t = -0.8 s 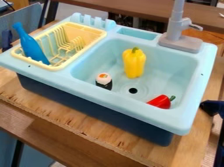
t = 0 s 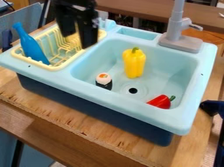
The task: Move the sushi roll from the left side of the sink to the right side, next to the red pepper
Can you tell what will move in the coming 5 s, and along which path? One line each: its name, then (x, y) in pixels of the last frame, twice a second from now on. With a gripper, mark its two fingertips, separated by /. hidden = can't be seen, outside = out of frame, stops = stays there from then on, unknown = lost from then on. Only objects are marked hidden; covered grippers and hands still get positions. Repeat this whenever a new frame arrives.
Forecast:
sushi roll: (104, 82) (104, 82) (104, 82) (104, 82) (104, 79) (105, 73) (105, 67) (120, 67) (145, 70) (151, 75) (156, 79)
black robot gripper: (68, 35)/(89, 46) (77, 41)/(99, 52) (86, 48)/(108, 58) (90, 56)/(112, 67) (93, 62)/(113, 73) (94, 64)/(112, 73) (96, 66)/(110, 73) (111, 69)/(124, 75) (135, 73)/(148, 80) (141, 76)/(155, 84) (145, 81)/(161, 90)

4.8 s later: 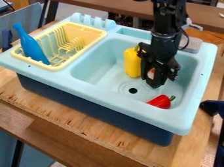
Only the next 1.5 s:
sushi roll: (154, 77) (160, 83) (163, 86) (163, 86)
red pepper: (161, 103) (161, 105) stops
black robot gripper: (145, 78)/(158, 86) (145, 86)/(164, 96) (142, 76)/(165, 88) (135, 47)/(161, 60)

